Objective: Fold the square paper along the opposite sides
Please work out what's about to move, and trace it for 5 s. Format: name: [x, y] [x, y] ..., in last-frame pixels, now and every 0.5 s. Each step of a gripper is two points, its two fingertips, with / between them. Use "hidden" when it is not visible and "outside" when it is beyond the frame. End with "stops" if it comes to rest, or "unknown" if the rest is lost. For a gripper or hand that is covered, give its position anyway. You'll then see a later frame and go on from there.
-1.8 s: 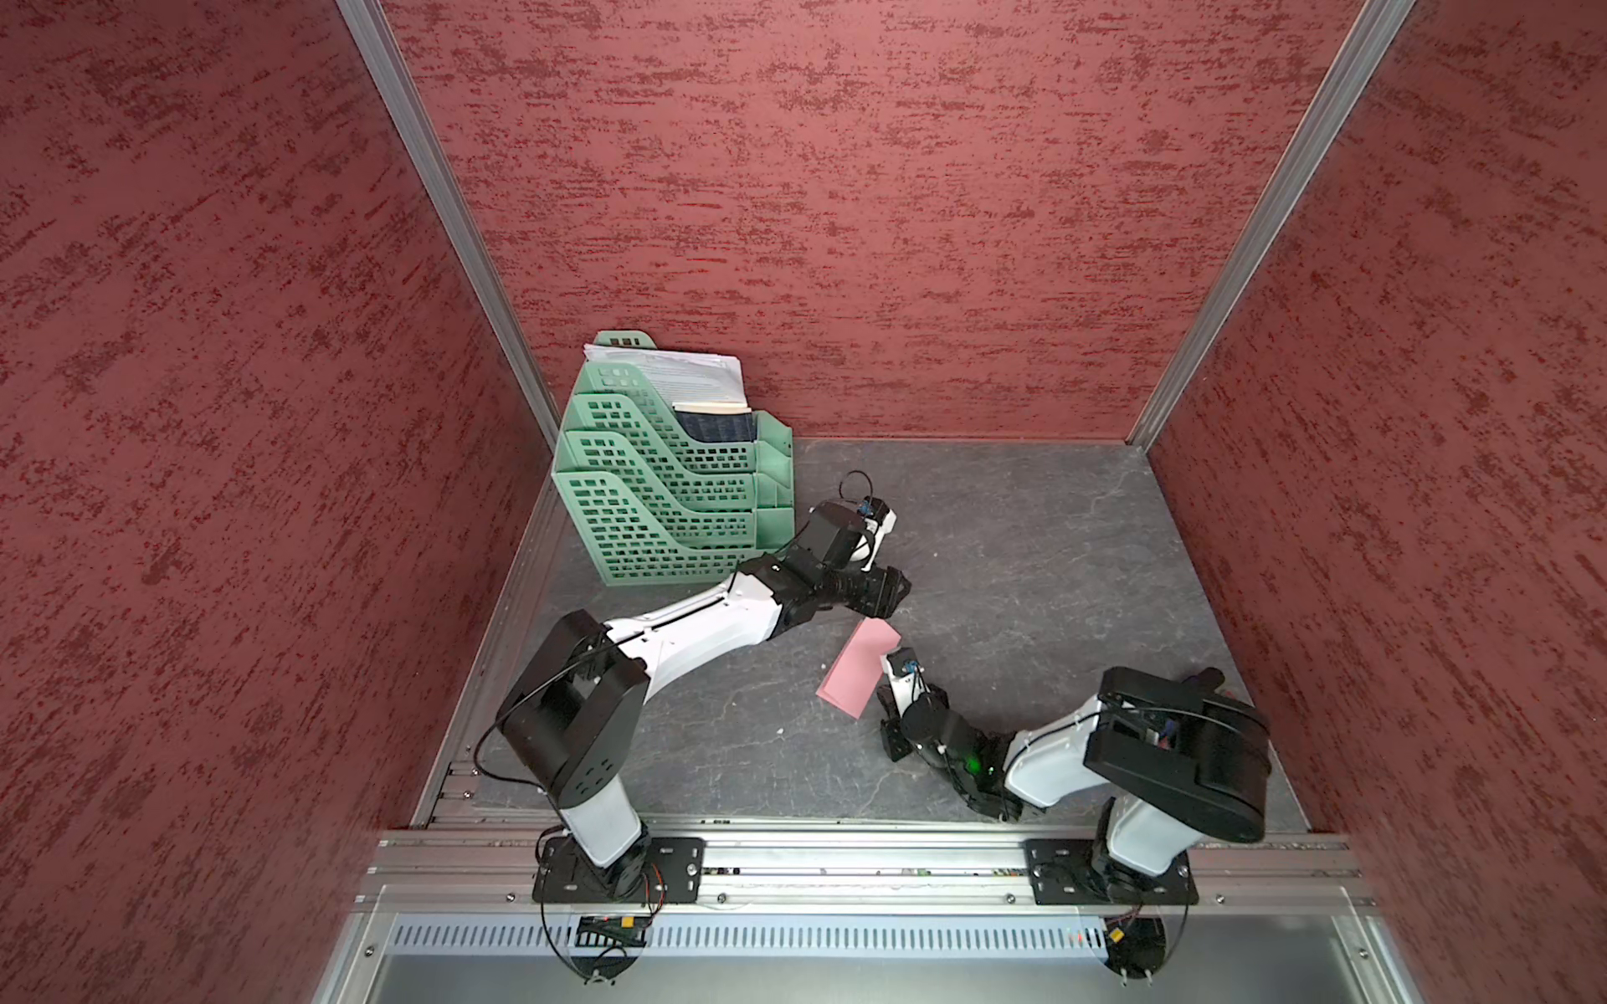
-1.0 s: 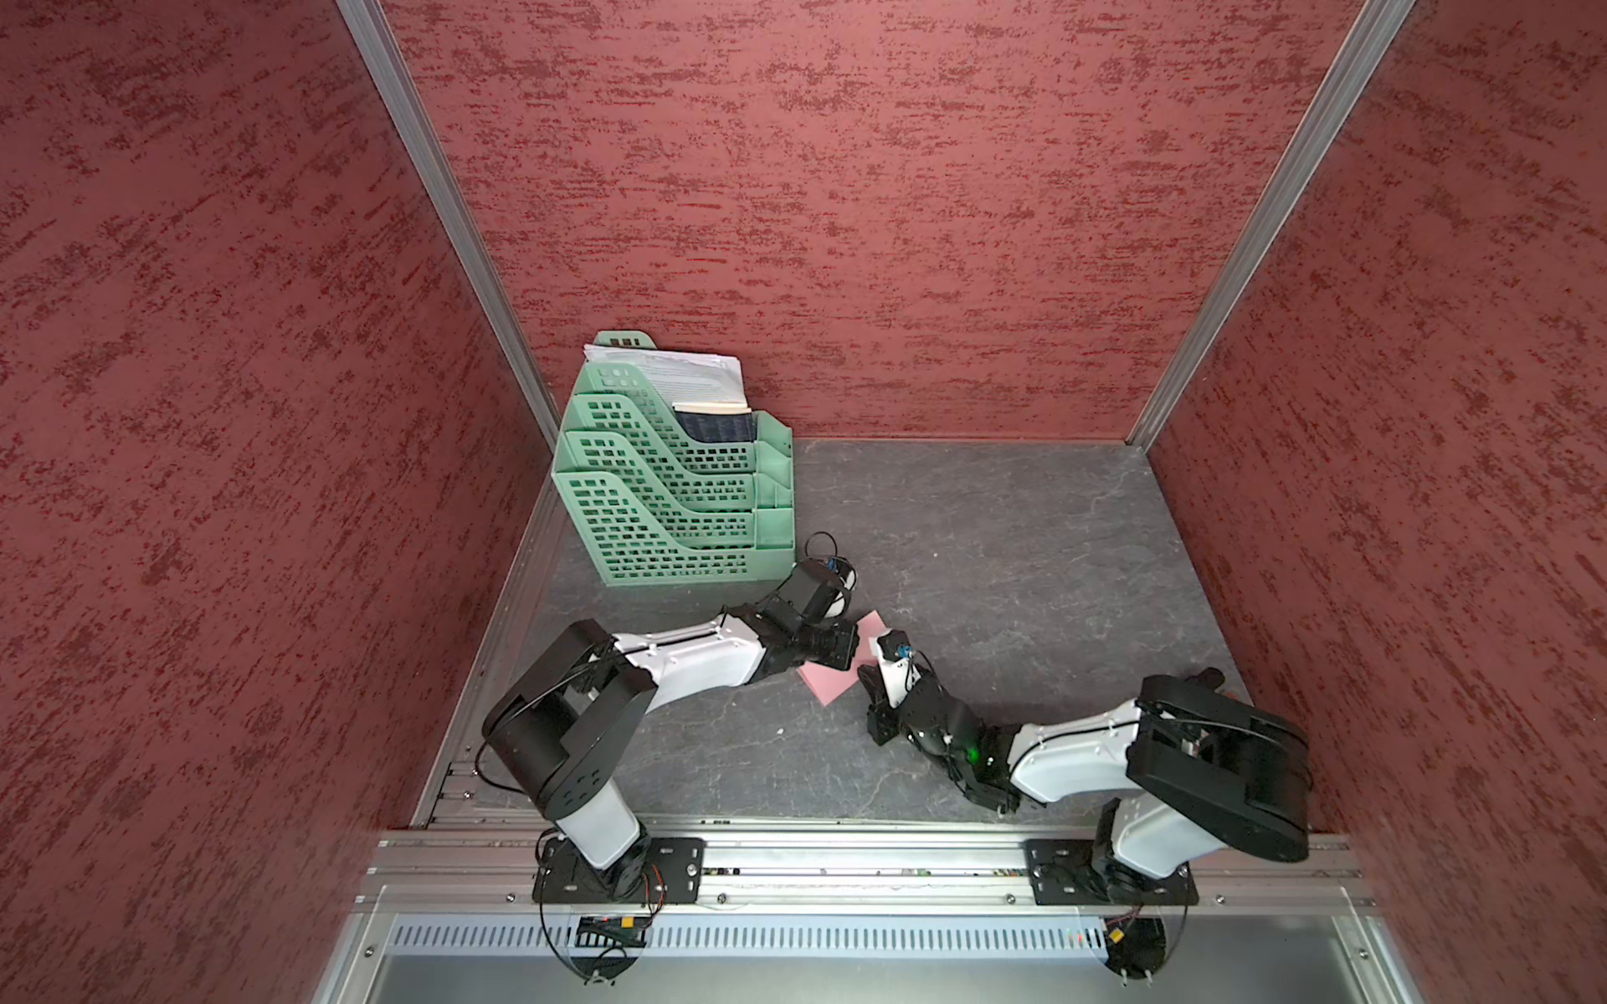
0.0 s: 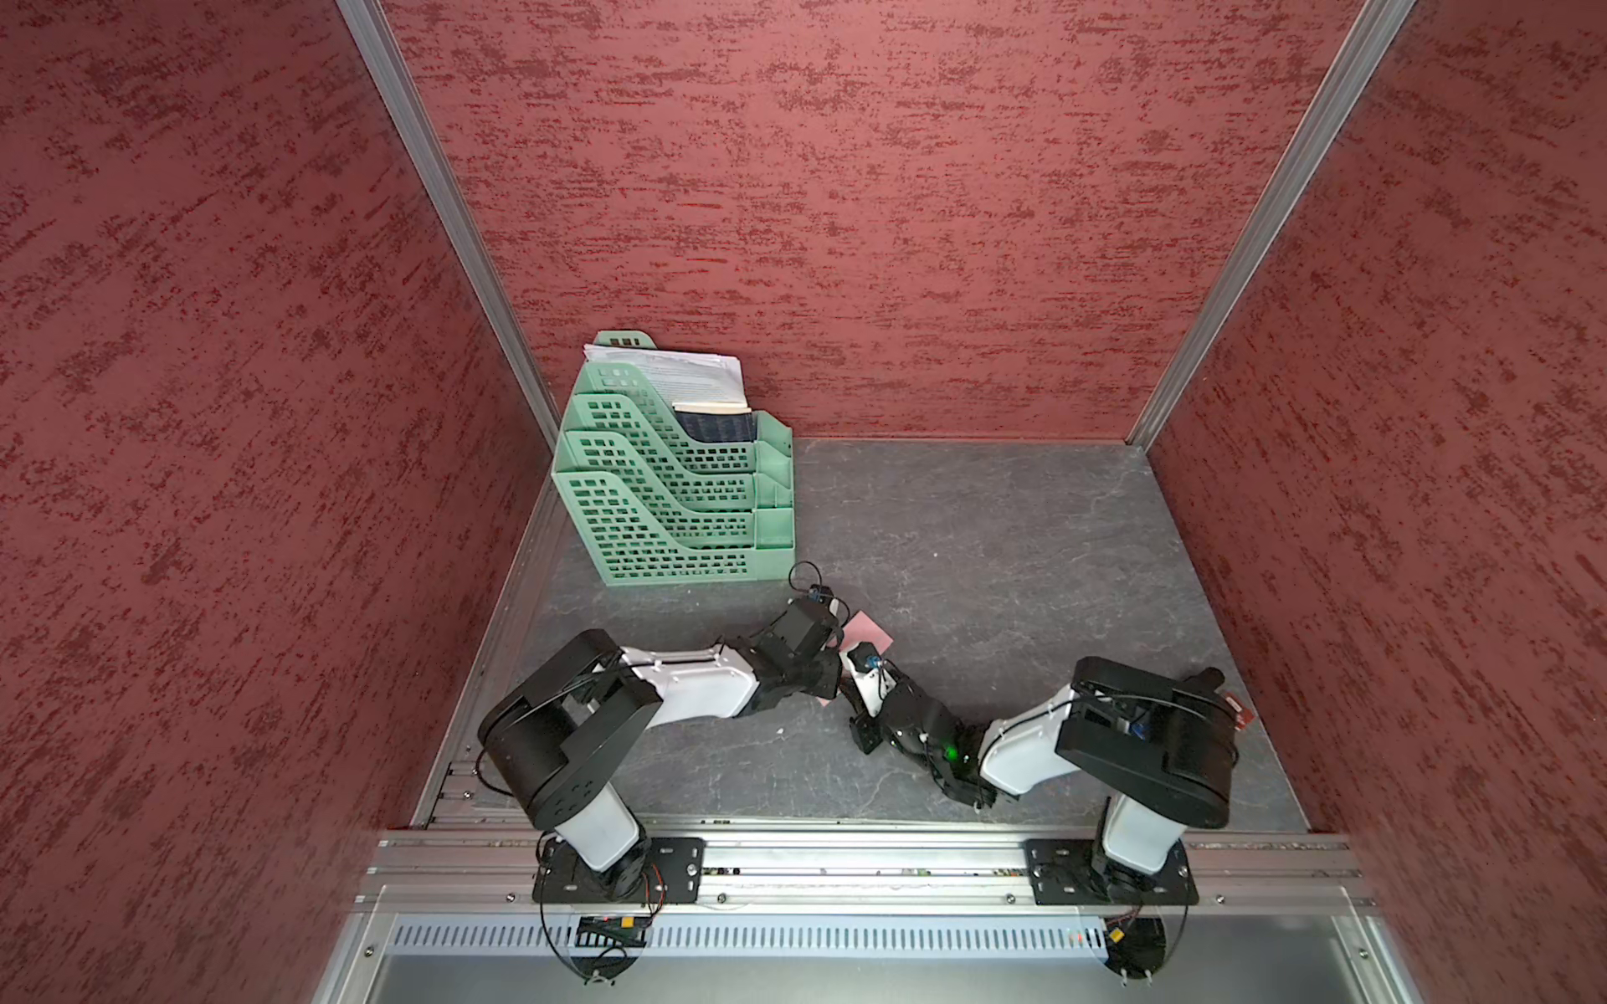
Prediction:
robot's right gripper: [841, 685]/[841, 685] [835, 691]/[835, 691] [833, 689]/[834, 689] [859, 661]/[859, 661] [850, 625]/[850, 625] [857, 612]/[857, 612] [855, 603]/[855, 603] [856, 593]/[856, 593] [876, 585]/[876, 585] [851, 609]/[851, 609] [858, 605]/[858, 605]

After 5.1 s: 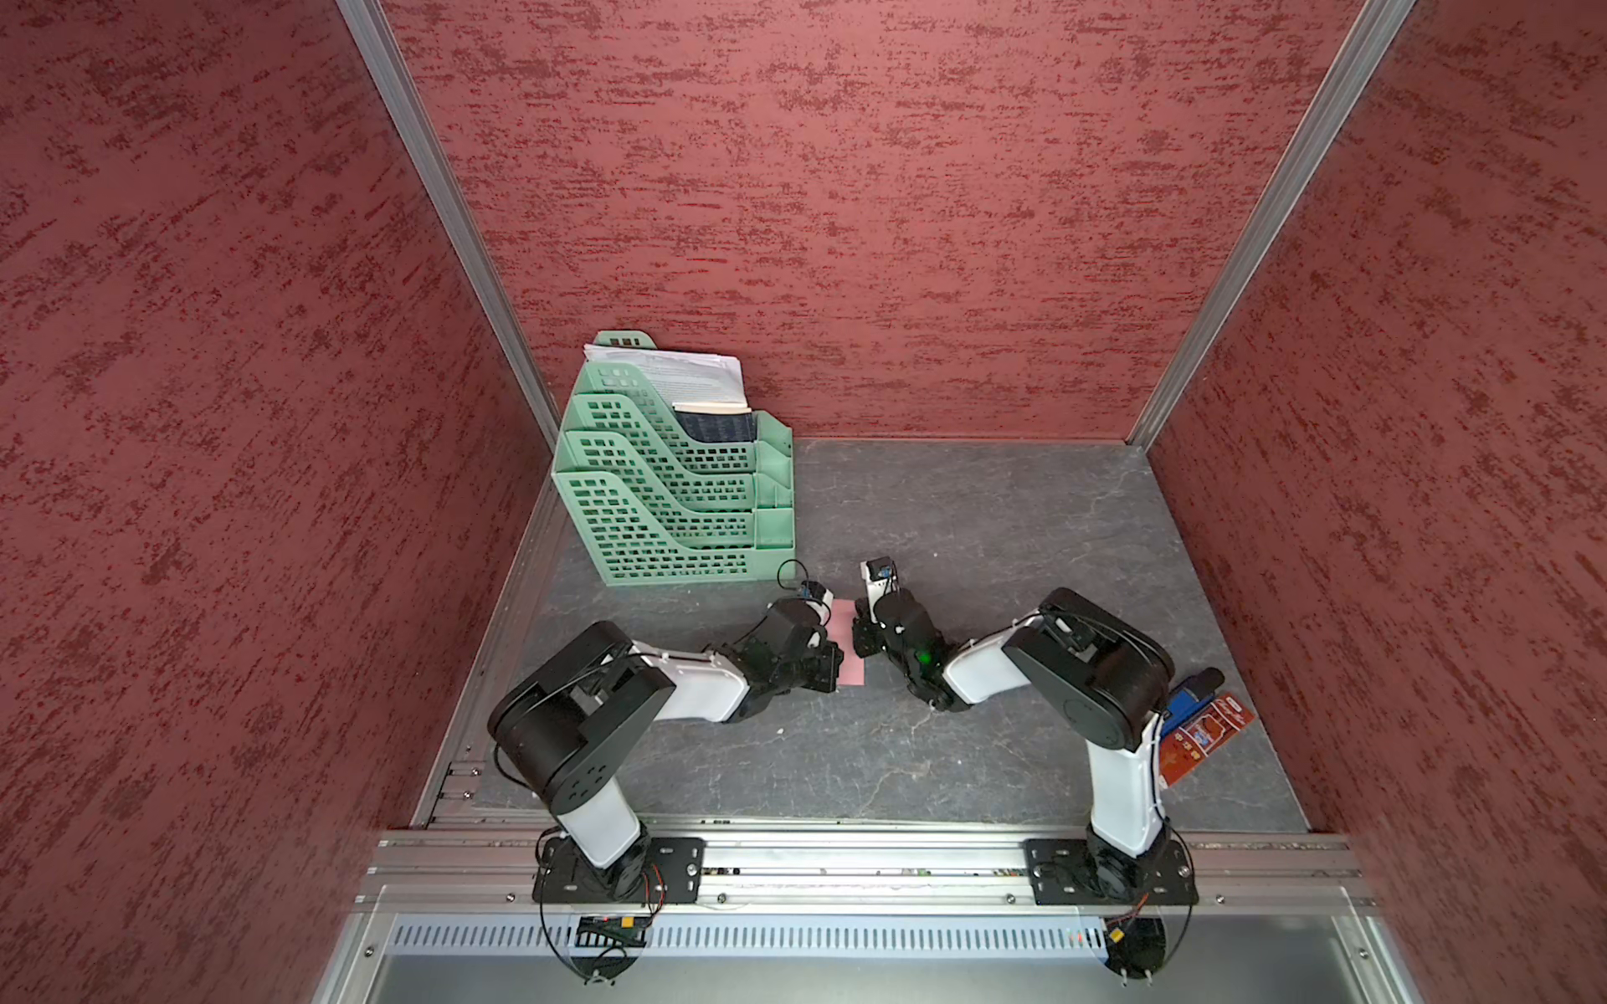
robot's right gripper: [862, 603]/[862, 603] [888, 612]/[888, 612] [848, 630]/[848, 630] [892, 622]/[892, 622] [854, 653]/[854, 653] [885, 645]/[885, 645] [854, 668]/[854, 668] [874, 676]/[874, 676] [858, 675]/[859, 675] [854, 678]/[855, 678] [885, 690]/[885, 690]

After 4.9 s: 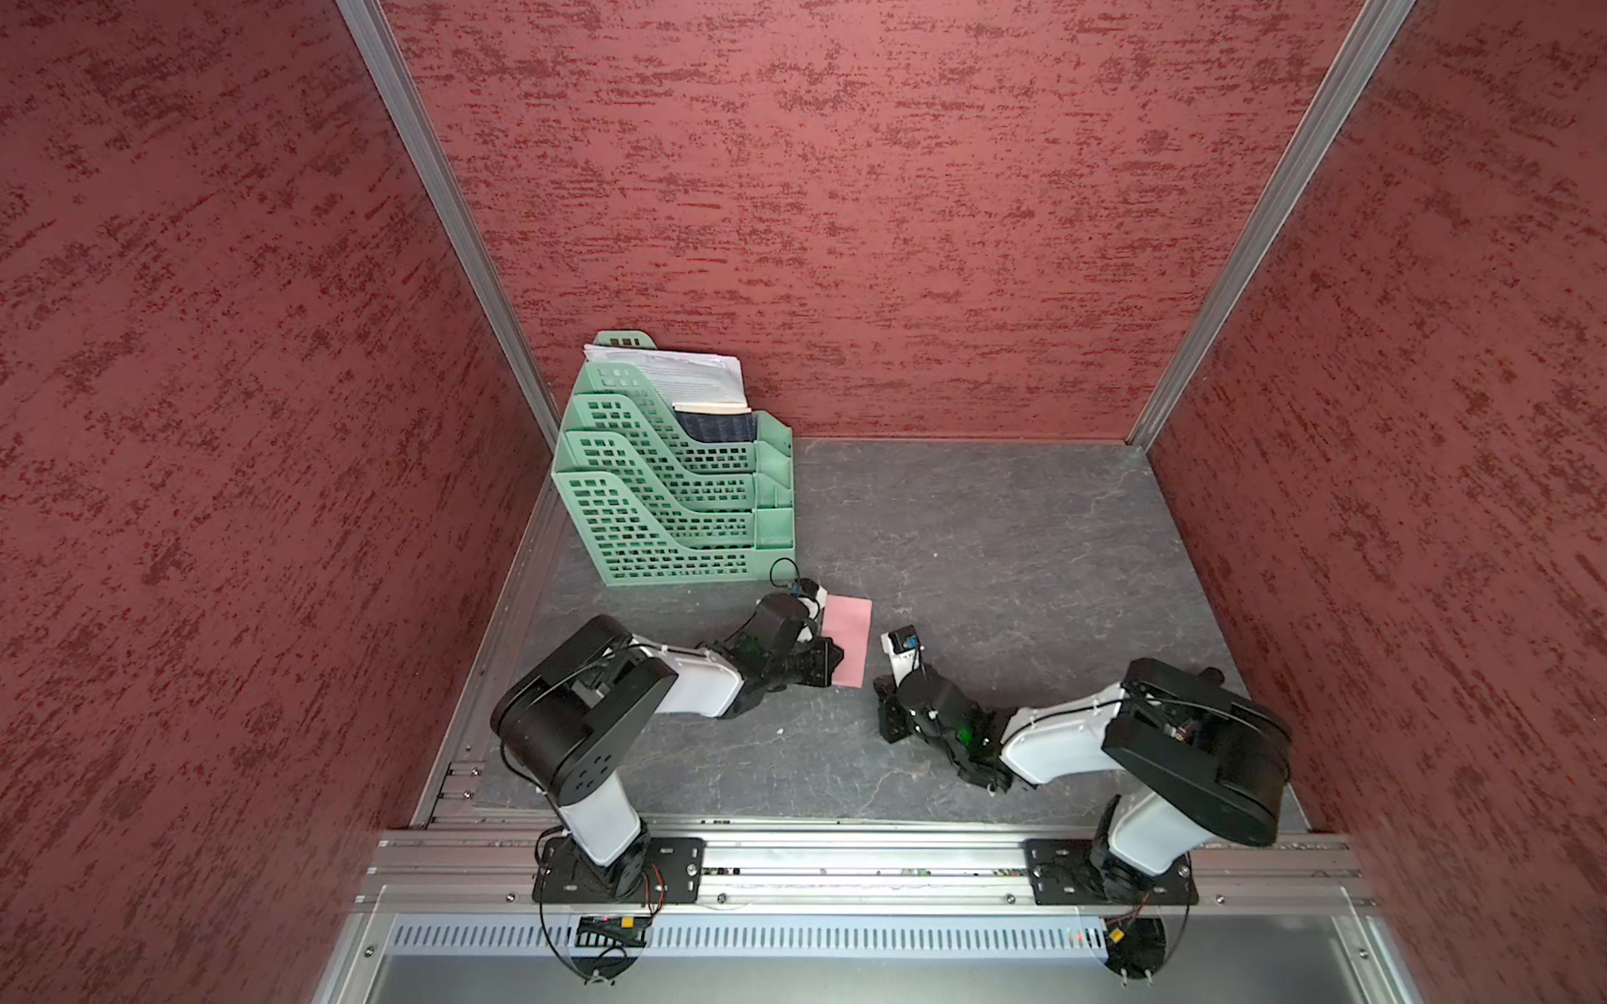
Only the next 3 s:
robot's left gripper: [834, 656]/[840, 656] [825, 668]/[834, 668] [823, 602]/[871, 601] [724, 566]/[789, 571] [645, 559]/[708, 557] [628, 578]/[687, 574] [621, 561]/[679, 555]
robot's right gripper: [877, 687]/[877, 687] [904, 674]/[904, 674] [900, 648]/[938, 631] [991, 594]/[1058, 585] [1031, 581]/[1093, 585] [1042, 557]/[1102, 565] [1023, 558]/[1080, 560]

